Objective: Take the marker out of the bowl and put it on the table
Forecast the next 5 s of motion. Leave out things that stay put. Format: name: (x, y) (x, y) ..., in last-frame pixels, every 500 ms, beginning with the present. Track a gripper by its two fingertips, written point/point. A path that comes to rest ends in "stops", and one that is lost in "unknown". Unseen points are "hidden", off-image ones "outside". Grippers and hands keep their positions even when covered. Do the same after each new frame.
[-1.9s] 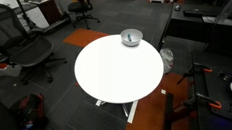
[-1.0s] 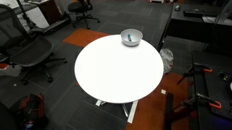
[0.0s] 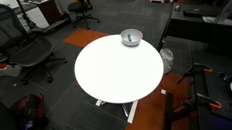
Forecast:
gripper: outside outside (161, 5)/(148, 7) (153, 10)/(140, 12) (148, 18)/(136, 19) (145, 23)/(133, 25) (142, 27)/(131, 30) (140, 31)/(130, 34) (139, 34)/(129, 36) (138, 35)/(128, 38) (135, 37)/(128, 39)

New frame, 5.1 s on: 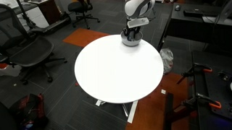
teal marker: (130, 38) (131, 39) (131, 37) (130, 31) (134, 33) (139, 35) (146, 42) (149, 47) (151, 51) (152, 54) (150, 55)
gripper: (134, 38)/(128, 39) (132, 39)/(130, 39) (130, 35)/(129, 36) (128, 28)/(126, 28) (130, 28)/(128, 29) (137, 33)/(135, 34) (144, 39)/(142, 40) (147, 43)/(144, 44) (149, 48)/(147, 49) (151, 51)/(148, 52) (153, 50)/(146, 52)

